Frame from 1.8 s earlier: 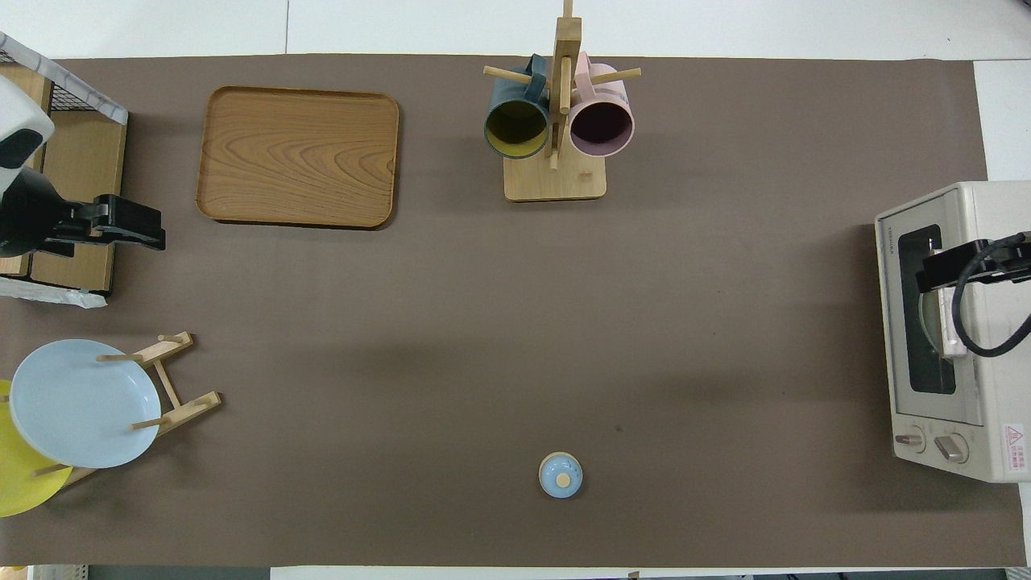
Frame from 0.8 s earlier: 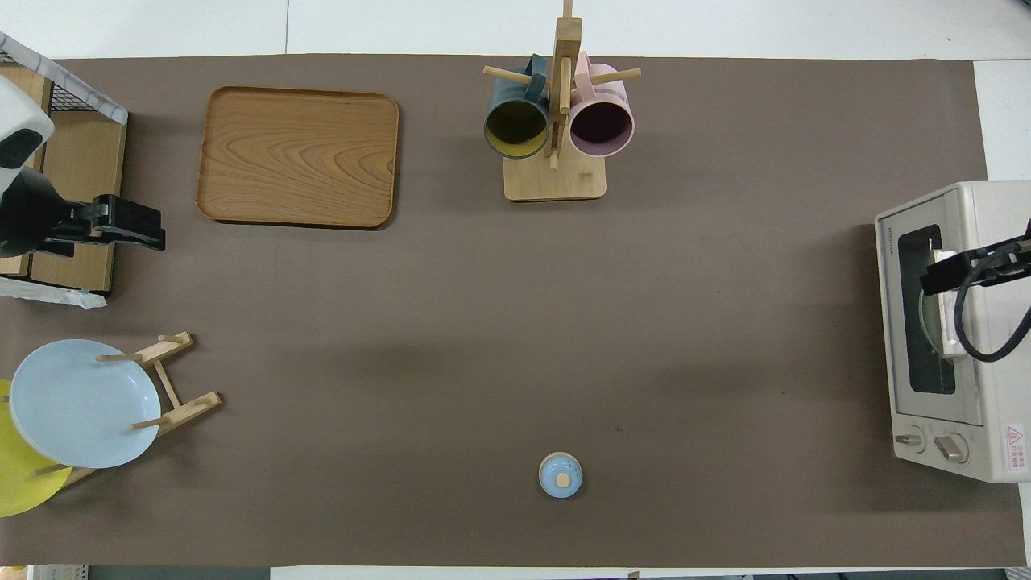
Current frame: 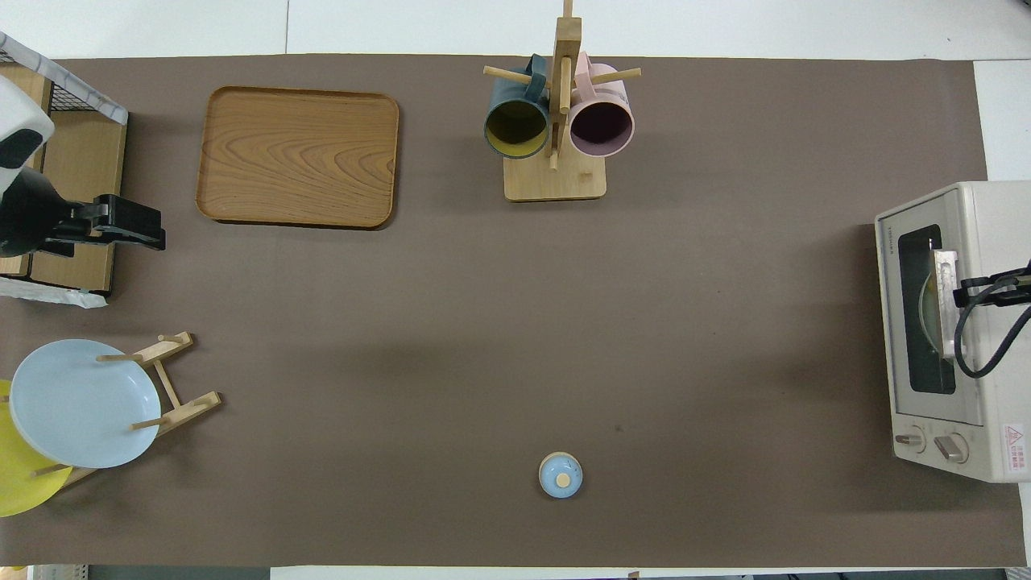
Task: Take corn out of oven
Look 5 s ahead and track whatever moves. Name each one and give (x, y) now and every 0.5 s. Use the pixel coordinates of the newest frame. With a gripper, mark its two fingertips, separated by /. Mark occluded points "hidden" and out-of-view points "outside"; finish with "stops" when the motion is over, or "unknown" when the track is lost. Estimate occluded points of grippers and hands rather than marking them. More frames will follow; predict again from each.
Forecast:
toaster oven door: (930, 309) (930, 309) (930, 309) (903, 311) (869, 311) (846, 314) (838, 315) stops
light green plate: (976, 309) (976, 309) (976, 309) (976, 309) hidden hidden hidden (976, 309) (939, 315) (919, 314) (920, 310)
yellow corn cob: hidden hidden hidden (959, 306) hidden hidden hidden hidden hidden hidden (908, 308)
robot's right gripper: (961, 297)/(961, 297) (959, 299)/(958, 299) (958, 304)/(958, 304) (911, 303)/(910, 303) (833, 300)/(832, 300) (787, 299)/(786, 299) (768, 302)/(768, 302) (759, 290)/(758, 290) (805, 295)/(801, 295) (863, 314)/(844, 314) (865, 314)/(847, 316)

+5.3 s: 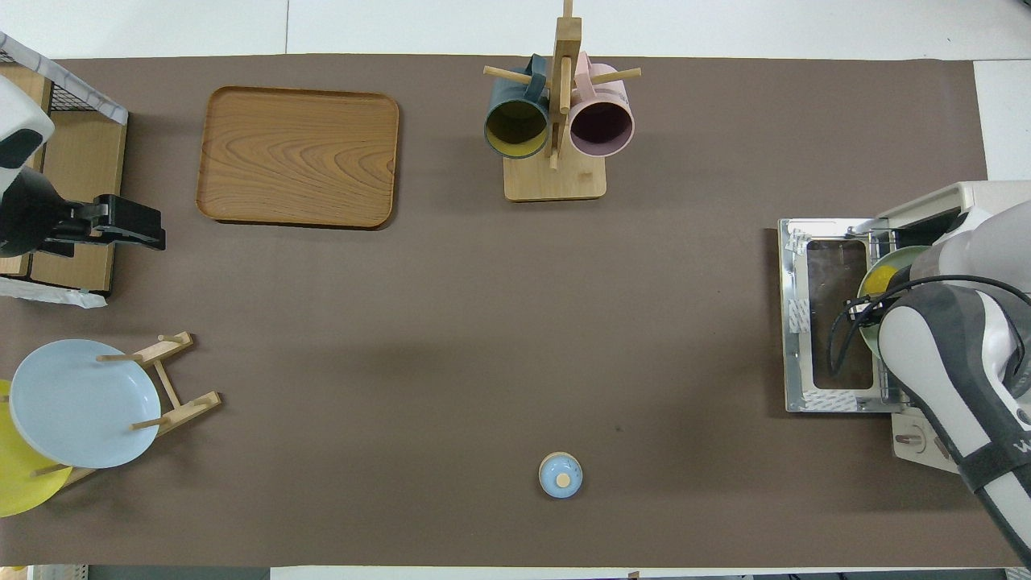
toaster oven door: (836, 316) (836, 316) (836, 316) (836, 316) (836, 316) (836, 316) (836, 316) (836, 316) (836, 316) (838, 315) (868, 312)
light green plate: (920, 308) (915, 301) hidden (611, 323) (567, 337) stops
yellow corn cob: (909, 308) (904, 300) hidden (641, 311) (584, 332) (562, 345) (558, 345) (562, 342) stops
robot's left gripper: (154, 237)/(67, 244) (154, 237)/(67, 244) (154, 237)/(67, 244) (154, 237)/(67, 244) (154, 237)/(67, 244) (154, 237)/(67, 245) (201, 265)/(117, 271) (379, 294)/(306, 319) (534, 312)/(476, 343) (584, 310)/(537, 348) (580, 309)/(546, 355)
robot's right gripper: (861, 319)/(850, 321) (842, 311)/(839, 311) (677, 310)/(675, 310) (547, 333)/(546, 334) (508, 339)/(504, 339) (534, 310)/(530, 310) (683, 291)/(682, 292) (751, 308)/(751, 308) (769, 309)/(769, 309) (773, 308)/(773, 308) (812, 301)/(811, 301)

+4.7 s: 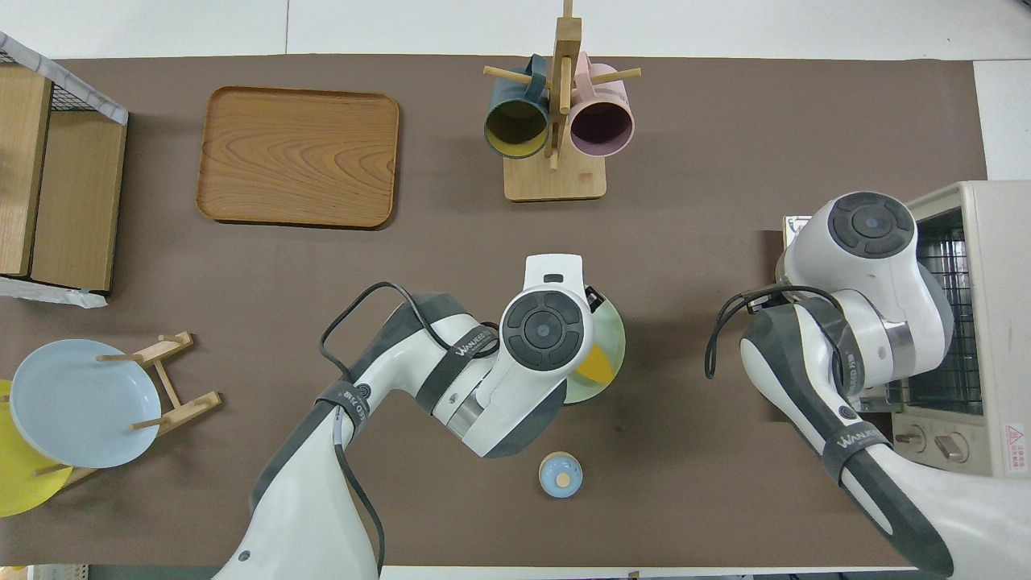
toaster oven door: (839, 314) (885, 311) (928, 309) stops
yellow corn cob: (569, 340) (564, 338) (564, 338) (557, 330) (471, 282) (350, 216) (297, 158) (297, 140) stops
robot's left gripper: (582, 307)/(540, 349) (580, 310)/(549, 357) (575, 318)/(549, 357) (566, 313)/(547, 341) (497, 260)/(469, 283) (358, 196)/(322, 209) (311, 153)/(276, 159) (300, 128)/(267, 132) (311, 133)/(265, 139) (291, 114)/(233, 123) (198, 120)/(123, 133)
robot's right gripper: (778, 307)/(777, 307) (863, 295)/(862, 295) (941, 290)/(938, 290) (963, 286)/(935, 293) (998, 275)/(917, 294) stops

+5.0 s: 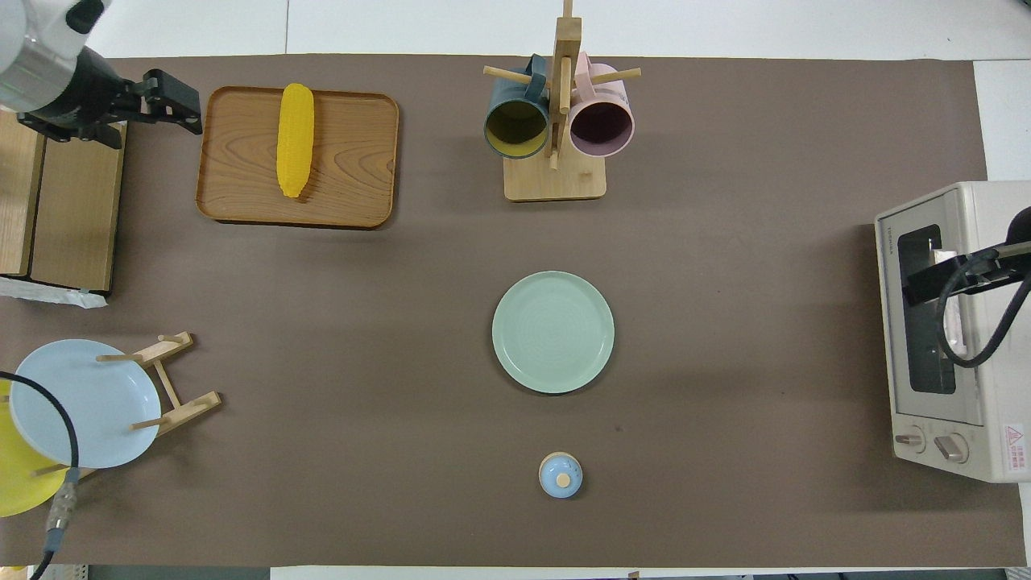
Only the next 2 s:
robot's left gripper: (191, 122)/(115, 136) (119, 199)/(27, 216) (126, 266)/(37, 283) (133, 249)/(46, 264) (140, 246)/(53, 260)

